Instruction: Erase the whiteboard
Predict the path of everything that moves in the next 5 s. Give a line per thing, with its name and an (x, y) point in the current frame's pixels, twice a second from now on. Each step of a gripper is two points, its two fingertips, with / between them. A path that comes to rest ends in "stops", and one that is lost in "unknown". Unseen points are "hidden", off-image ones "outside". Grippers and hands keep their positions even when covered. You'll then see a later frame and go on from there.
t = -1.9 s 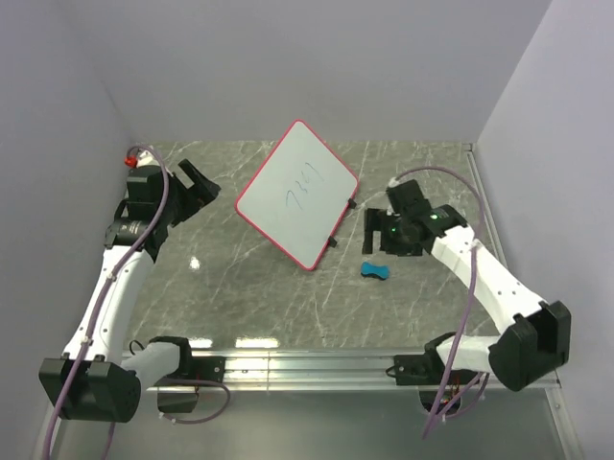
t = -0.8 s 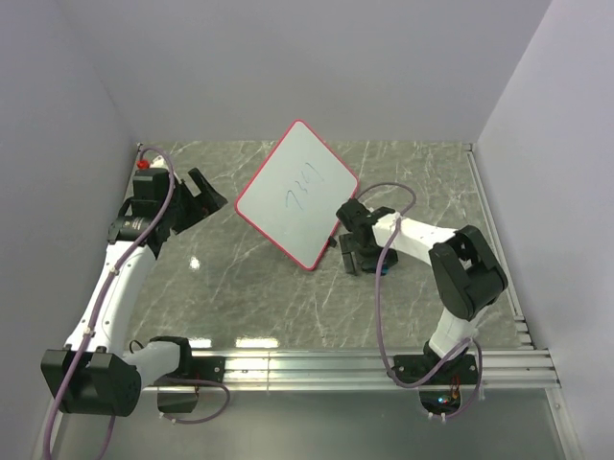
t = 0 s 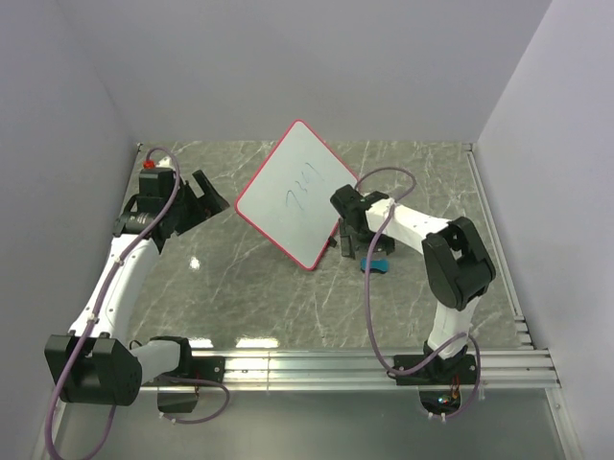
blue bone-shaped eraser: (374, 266) (381, 270) (380, 268) (368, 268) (367, 252) (369, 243) (371, 222) (370, 246) (367, 243) stops
robot's left gripper: (200, 220)/(227, 203) (202, 224)/(229, 208) (202, 226)/(229, 210) (200, 228)/(228, 213) (200, 229)/(229, 215) (205, 231)/(234, 217) (216, 211)/(242, 199) (223, 196)/(248, 184) (223, 204)/(248, 192) (226, 205)/(250, 193) (229, 208)/(253, 199)
robot's right gripper: (357, 256)/(387, 252) (369, 278)/(401, 279) (365, 259)/(393, 270) (352, 264)/(379, 276) (356, 258)/(377, 267) (356, 236)/(376, 244) (360, 218)/(382, 227) (360, 250)/(382, 253) (354, 244)/(385, 241) (346, 240)/(373, 256) (356, 238)/(374, 263)

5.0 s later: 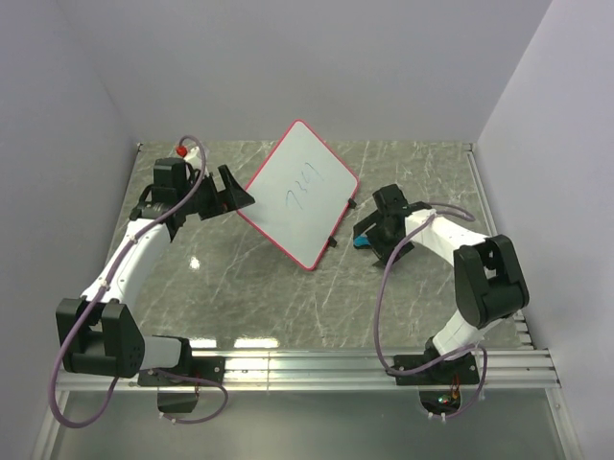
blue bone-shaped eraser: (366, 241) (366, 241) (363, 236) (366, 228) (352, 190) (327, 166) (315, 165) (306, 178) (281, 195) (323, 178) (326, 175)
robot's left gripper: (229, 208)/(253, 199) (232, 213)/(256, 205) (238, 216)/(262, 209) (238, 217)/(262, 209) (234, 193)/(259, 185) (257, 180)/(270, 175) (274, 179)/(274, 179) stops
robot's right gripper: (356, 238)/(374, 263) (356, 226)/(370, 251) (363, 234)/(365, 237) (368, 235)/(369, 235) (353, 185)/(354, 187) (329, 155)/(331, 157) (316, 162)/(318, 165) (310, 169)/(312, 172) (278, 194)/(281, 197) (320, 179)/(322, 182) (327, 170)/(329, 173)

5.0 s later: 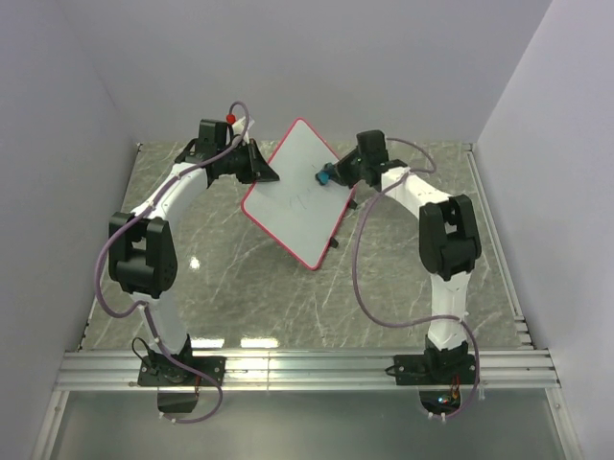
blue bone-shaped eraser: (326, 174) (289, 209) (305, 183) (320, 169) (304, 204) (306, 175) (320, 176) (327, 181) (285, 198) (286, 203) (305, 203)
robot's right gripper: (325, 172)/(326, 176) (286, 212)/(288, 215) (307, 174)/(309, 178) (321, 168)/(324, 171) (302, 204)/(304, 207) (303, 174)/(305, 178) (316, 173)/(318, 176) (325, 180)/(328, 183) (287, 193)/(290, 197) (279, 216)/(281, 220) (308, 207)/(310, 212)

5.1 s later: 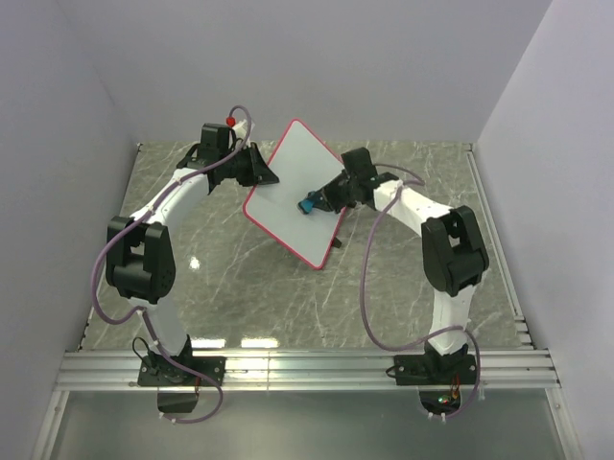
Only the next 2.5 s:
blue bone-shaped eraser: (309, 203) (334, 206) (366, 239) (369, 249) stops
robot's left gripper: (276, 181)/(278, 181) (279, 181)/(281, 181) (280, 181)/(283, 181) (268, 194)/(290, 192) (245, 176)/(274, 173) (192, 190)/(224, 181)
robot's right gripper: (309, 201)/(311, 205) (328, 197)/(330, 201) (368, 240)/(386, 262) (377, 225)/(400, 247) (386, 212)/(409, 232) (394, 214)/(415, 231)

